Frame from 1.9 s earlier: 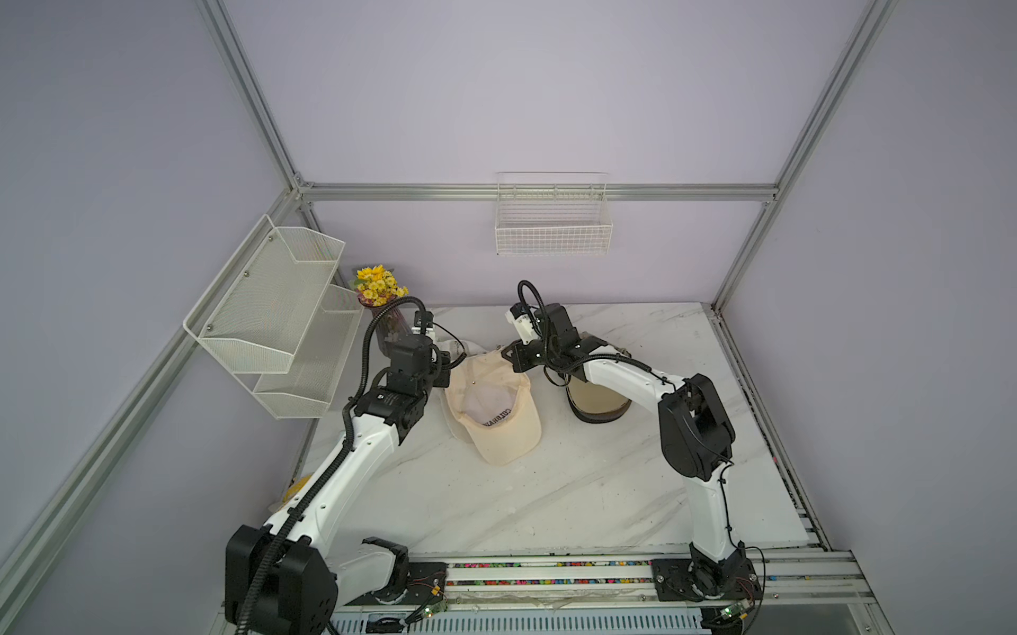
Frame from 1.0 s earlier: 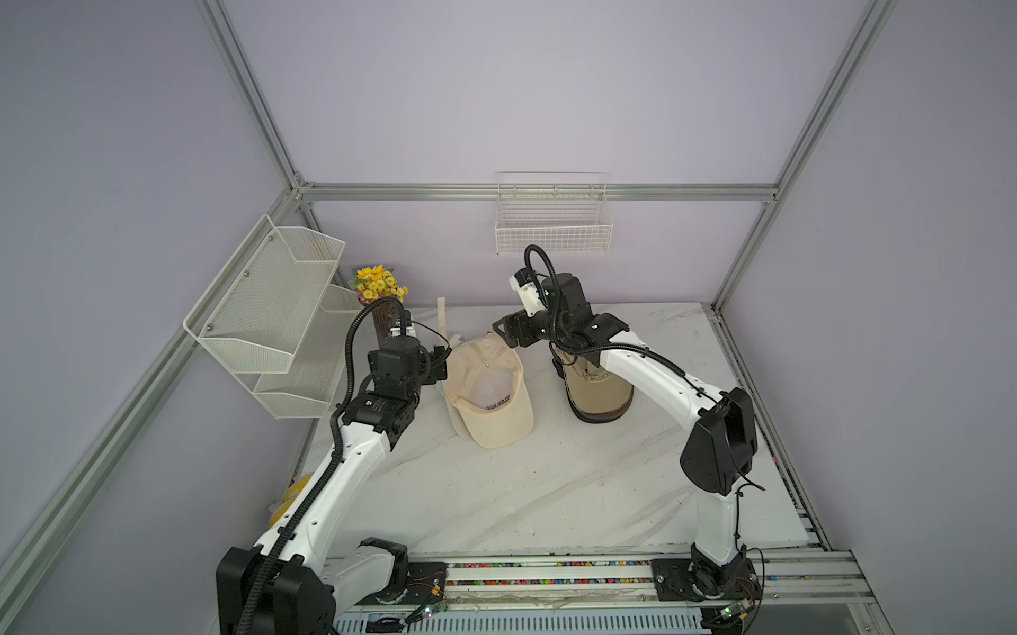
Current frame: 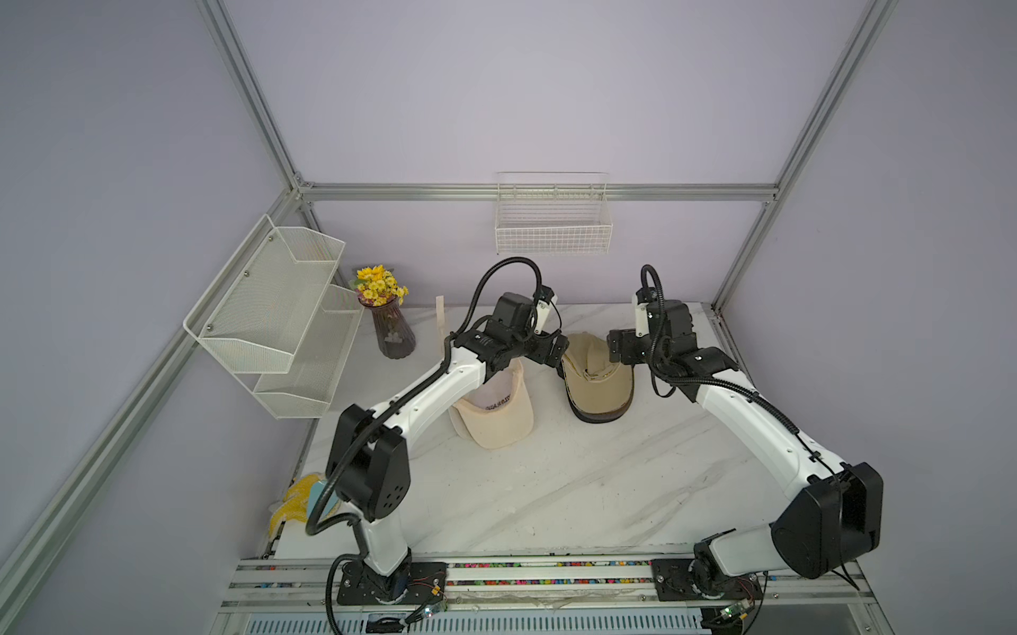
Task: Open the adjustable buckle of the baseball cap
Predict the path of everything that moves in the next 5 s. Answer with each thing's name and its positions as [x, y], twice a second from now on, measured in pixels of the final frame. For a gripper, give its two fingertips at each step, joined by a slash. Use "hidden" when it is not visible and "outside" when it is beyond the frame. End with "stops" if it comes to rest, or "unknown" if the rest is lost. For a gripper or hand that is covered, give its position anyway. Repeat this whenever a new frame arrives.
tan baseball cap: [597, 375] [597, 375] [597, 375] [596, 373] [596, 333] [568, 348] [552, 361] [546, 367] [545, 411] [541, 454] [537, 463]
robot's left gripper: [532, 328]/[566, 343] [558, 347]/[584, 360] [561, 357]/[570, 361] [569, 350]/[570, 350] [574, 316]/[575, 316] [545, 328]/[546, 329] [528, 341]/[529, 341] [522, 353]/[524, 353] [520, 404]/[521, 404] [519, 431]/[520, 431] [517, 440]/[519, 440]
robot's right gripper: [609, 338]/[647, 335] [623, 338]/[661, 337] [627, 331]/[665, 331] [628, 330]/[665, 330] [634, 326]/[672, 326] [601, 347]/[638, 333] [567, 383]/[598, 353] [558, 389]/[587, 355] [559, 400]/[586, 368] [560, 430]/[585, 398] [559, 470]/[576, 432]

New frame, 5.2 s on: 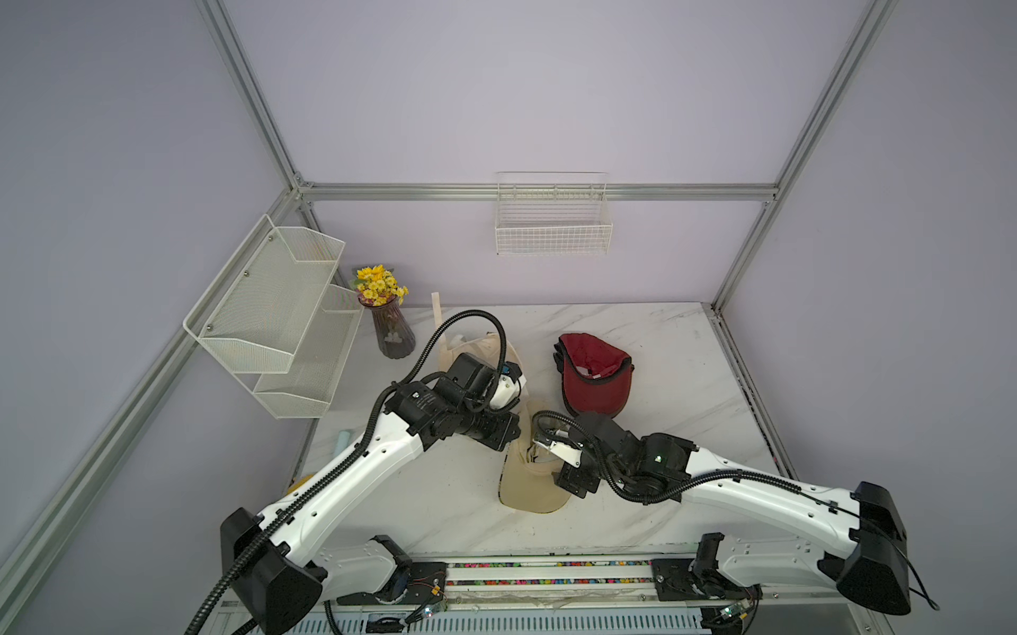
tan baseball cap: [536, 460] [535, 460] [534, 460] [542, 452] [587, 419] [577, 438] [586, 422] [572, 430] [572, 425] [578, 389] [575, 382]
robot's left gripper: [517, 433]/[518, 434] [511, 435]/[512, 435] [512, 432]/[513, 432] [509, 429]/[512, 431] [496, 401]/[533, 419] [500, 381]/[536, 396] [535, 357]/[568, 362] [556, 370]/[574, 373] [563, 376]/[564, 376] [560, 389]/[561, 389] [555, 379]/[560, 381]
robot's right gripper: [555, 474]/[570, 435] [555, 462]/[569, 425] [548, 454]/[559, 425] [555, 432]/[555, 431] [582, 383]/[583, 382] [586, 383]/[587, 381] [577, 376]/[578, 375] [566, 372]/[566, 371] [567, 366]/[568, 365] [573, 333]/[574, 332] [568, 327]/[569, 327]

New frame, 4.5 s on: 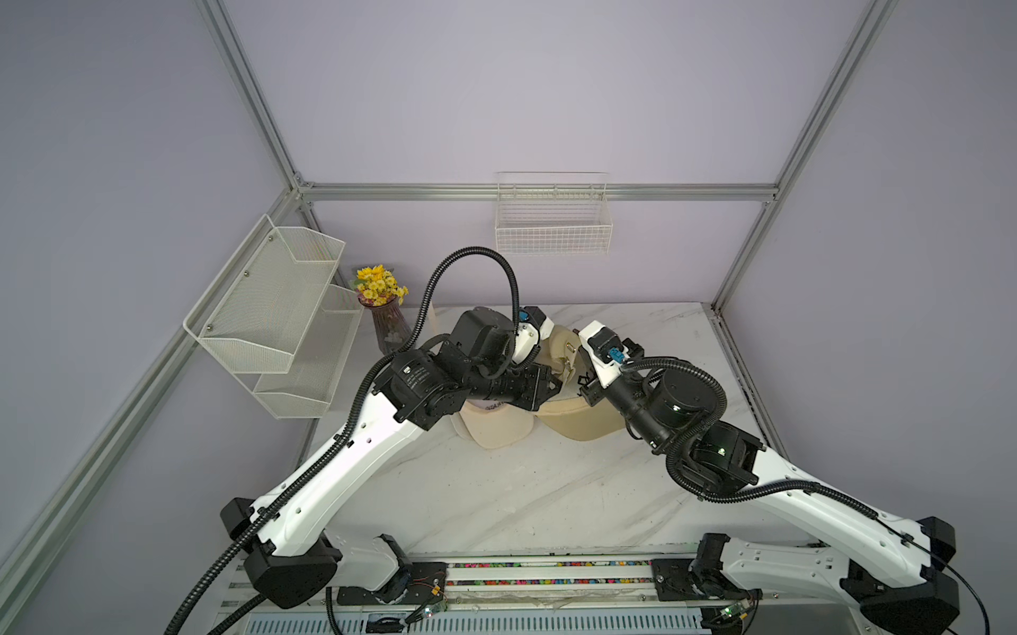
tan baseball cap: [578, 389] [575, 382] [572, 375] [576, 368] [570, 352] [570, 354] stops
robot's left gripper: [560, 389]/[561, 389] [555, 379]/[560, 381] [527, 364]/[566, 386] [545, 371]/[585, 402] [539, 374]/[579, 403] [550, 377]/[579, 396] [567, 364]/[591, 378] [536, 335]/[556, 344] [558, 336]/[571, 344] stops
robot's right gripper: [573, 333]/[574, 332] [568, 327]/[569, 327] [573, 317]/[574, 316] [572, 308]/[573, 308] [580, 282]/[582, 282] [580, 282]/[581, 281] [572, 290]/[574, 290] stops

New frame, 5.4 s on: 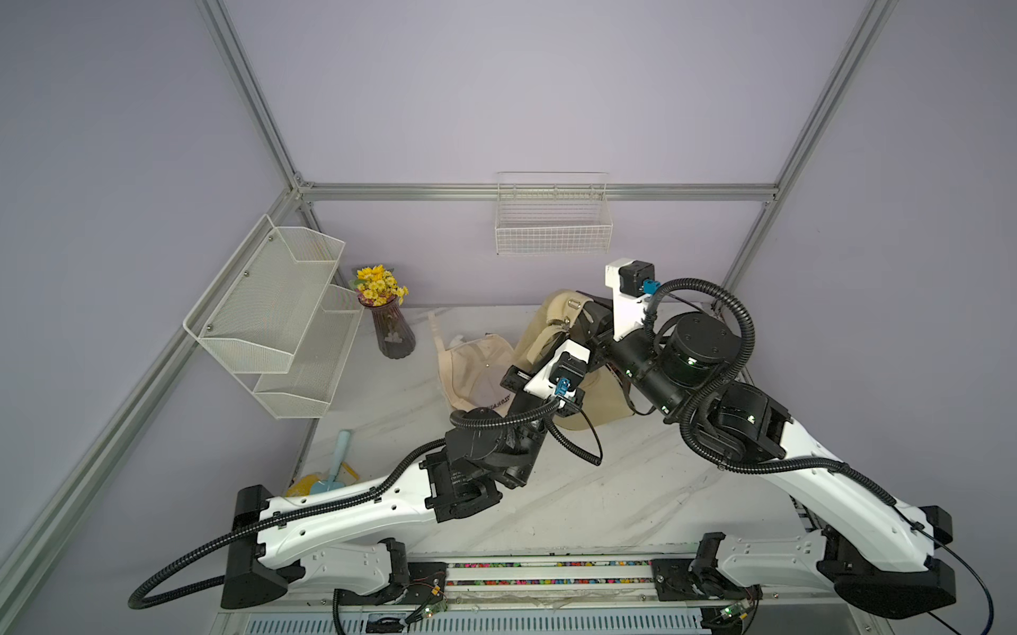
tan baseball cap: [567, 364] [564, 365] [543, 389] [569, 381] [559, 366] [524, 370] [497, 397] [503, 414] stops
robot's left gripper: [565, 334]/[566, 334] [564, 334]/[565, 335] [550, 327]/[551, 327] [556, 336]/[557, 336] [542, 361]/[542, 362] [468, 340]/[469, 340] [442, 350]/[443, 350] [432, 391]/[433, 391] [395, 411]/[431, 399] [379, 386]/[422, 371] [501, 308]/[541, 314]
robot's right gripper: [571, 298]/[572, 297] [563, 310]/[584, 297] [556, 329]/[577, 312] [566, 321]/[569, 318] [573, 293]/[577, 291] [532, 303]/[535, 300] [516, 337]/[518, 335] [516, 375]/[517, 374] [512, 380]/[534, 368] [538, 340]/[568, 326] [605, 336]/[636, 334]

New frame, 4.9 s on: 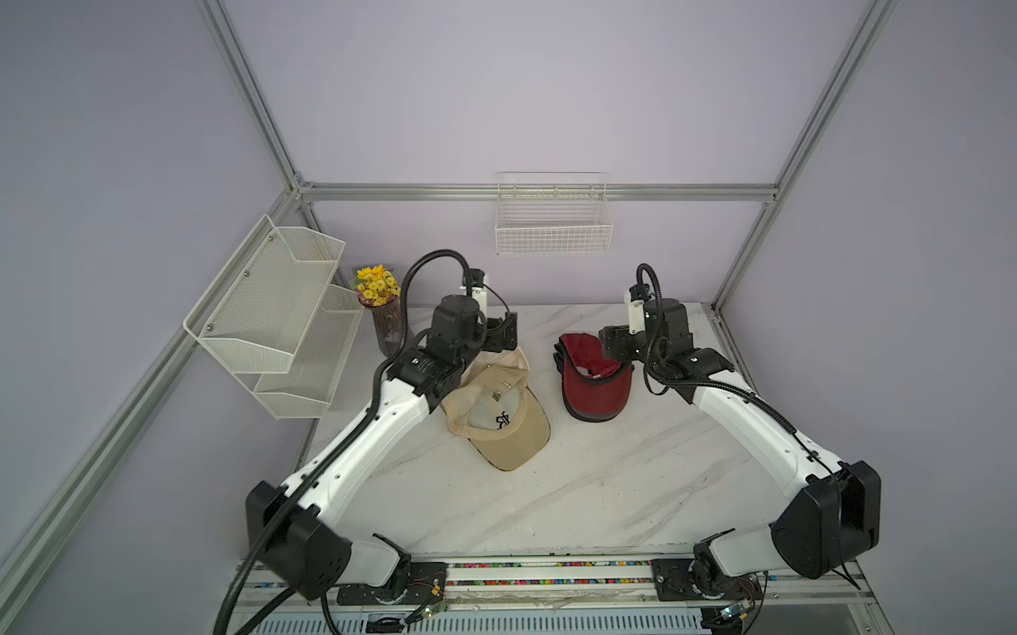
red baseball cap: [596, 376] [596, 376] [596, 376] [596, 376] [596, 376] [596, 376] [595, 374] [566, 351] [551, 361] [544, 371] [545, 370]
robot's left gripper: [470, 312]/[513, 316] [545, 343]/[577, 351] [550, 341]/[576, 346] [567, 330]/[576, 332] [558, 333]/[574, 337] [562, 341]/[574, 344] [569, 345]/[570, 345] [563, 303]/[564, 303] [553, 324]/[554, 325] stops
robot's right gripper: [600, 333]/[632, 330] [624, 337]/[656, 338] [623, 336]/[654, 338] [622, 338]/[652, 340] [621, 339]/[651, 341] [621, 339]/[651, 340] [625, 334]/[655, 336] [615, 324]/[650, 317] [583, 365]/[616, 341] [576, 383]/[601, 356] [573, 391]/[595, 364]

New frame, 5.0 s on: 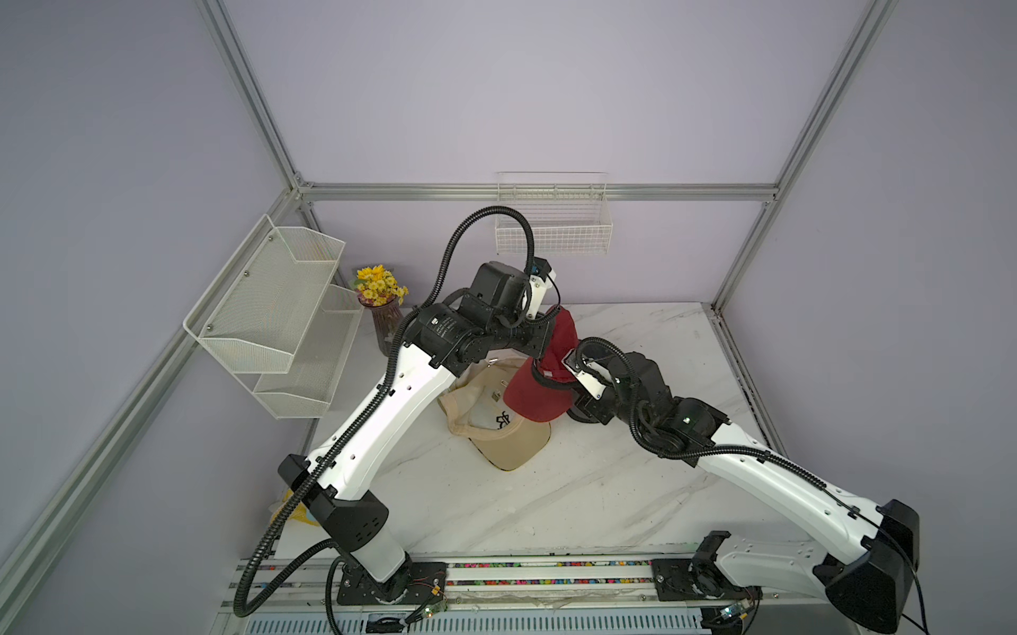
red baseball cap: [545, 370] [545, 370] [542, 363] [539, 356] [536, 349] [546, 369] [548, 371] [548, 367] [541, 362] stops
robot's right gripper: [573, 391]/[595, 364] [570, 387]/[590, 361] [566, 377]/[586, 351] [562, 372]/[584, 348] [559, 362]/[581, 338] [571, 366]/[595, 341] [562, 380]/[584, 353] stops

